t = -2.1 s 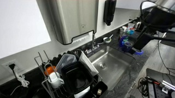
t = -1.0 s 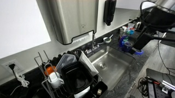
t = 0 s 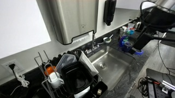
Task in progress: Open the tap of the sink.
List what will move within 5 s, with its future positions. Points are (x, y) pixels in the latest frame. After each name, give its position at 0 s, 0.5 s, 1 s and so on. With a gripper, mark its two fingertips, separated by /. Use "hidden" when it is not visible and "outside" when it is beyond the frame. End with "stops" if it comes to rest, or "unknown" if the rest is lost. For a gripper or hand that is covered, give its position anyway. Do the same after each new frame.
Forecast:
black robot gripper: (129, 52)/(132, 54) (129, 52)/(132, 54) (129, 52)/(132, 54) (124, 48)/(127, 49) (117, 45)/(119, 47) (116, 46)/(119, 47) (116, 45)/(119, 47) (114, 47)/(116, 48) (113, 47)/(115, 48) (112, 46)/(114, 47) (112, 46)/(114, 47)

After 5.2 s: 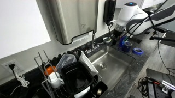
black robot gripper: (112, 46)/(113, 47) (110, 45)/(112, 45) (109, 44)/(111, 44) (108, 43)/(110, 44) (107, 43)/(109, 44) (106, 44)/(108, 44) (105, 44)/(107, 44) (105, 44)/(106, 44) (105, 45)/(107, 45) stops

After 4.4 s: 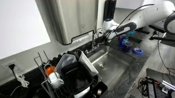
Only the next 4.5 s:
black robot gripper: (106, 45)/(107, 45) (106, 45)/(108, 45) (106, 45)/(108, 46) (106, 46)/(108, 46) (106, 46)/(108, 46) (106, 47)/(108, 47) (106, 47)/(108, 48) (107, 47)/(109, 47) (111, 45)/(113, 46) (115, 44)/(117, 44)

